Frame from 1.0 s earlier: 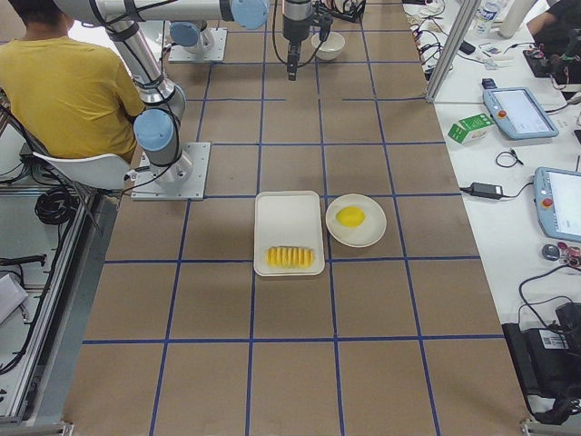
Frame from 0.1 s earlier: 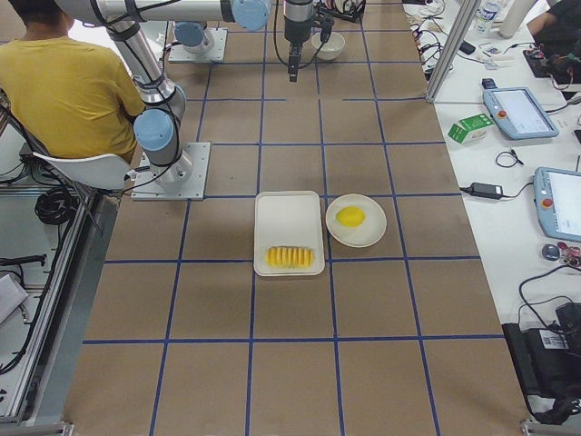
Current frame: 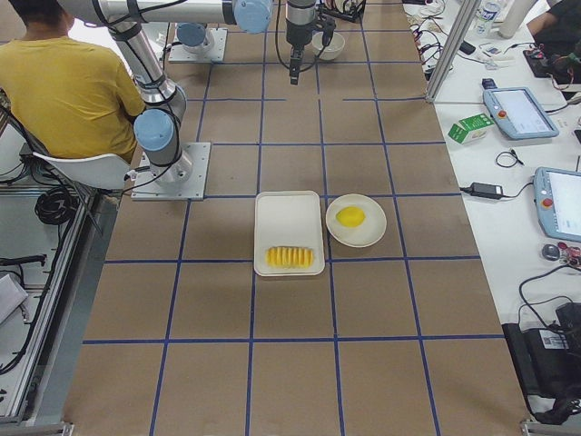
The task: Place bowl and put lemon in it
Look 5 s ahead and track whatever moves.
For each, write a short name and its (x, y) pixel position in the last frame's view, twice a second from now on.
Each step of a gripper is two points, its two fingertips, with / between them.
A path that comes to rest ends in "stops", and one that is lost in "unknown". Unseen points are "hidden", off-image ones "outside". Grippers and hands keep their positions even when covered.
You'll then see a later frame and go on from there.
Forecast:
white bowl: (328, 45) (328, 45) (328, 45) (328, 45) (328, 47) (328, 56) hidden hidden hidden hidden (324, 90)
yellow lemon: (350, 216) (350, 216) (350, 216) (350, 216) (350, 216) (350, 216) (348, 197) (346, 175) (343, 146) (340, 116) (336, 90)
right gripper: (294, 84)/(294, 77) (323, 139)/(326, 132) (345, 183)/(350, 175) (352, 204)/(358, 195) (353, 218)/(358, 208) (352, 225)/(357, 214) (349, 206)/(354, 196) (346, 182)/(351, 172) (342, 153)/(346, 143) (338, 123)/(341, 113) (334, 96)/(336, 87)
left gripper: outside outside (331, 36)/(331, 31) (328, 41)/(328, 36) (328, 43)/(328, 40) (327, 51)/(327, 48) (325, 64)/(325, 62) (322, 79)/(322, 76) (322, 77)/(322, 74) (321, 74)/(321, 70) (320, 71)/(320, 66)

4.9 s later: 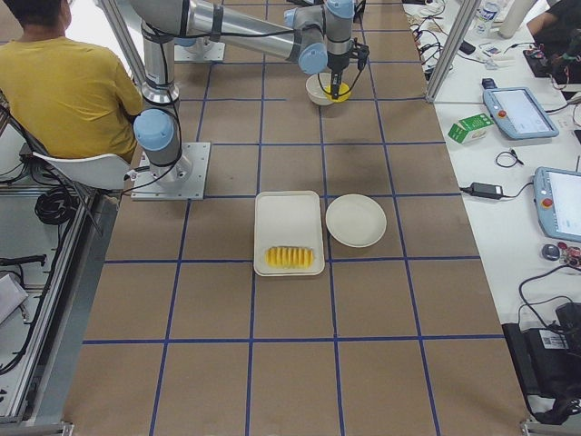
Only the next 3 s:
yellow lemon: (338, 92) (330, 81) (327, 80) (326, 85) (324, 90) stops
right gripper: (335, 98)/(337, 89) (328, 87)/(330, 78) (325, 86)/(327, 77) (324, 90)/(326, 82) (322, 95)/(324, 87) (325, 92)/(327, 84) (326, 90)/(328, 81)

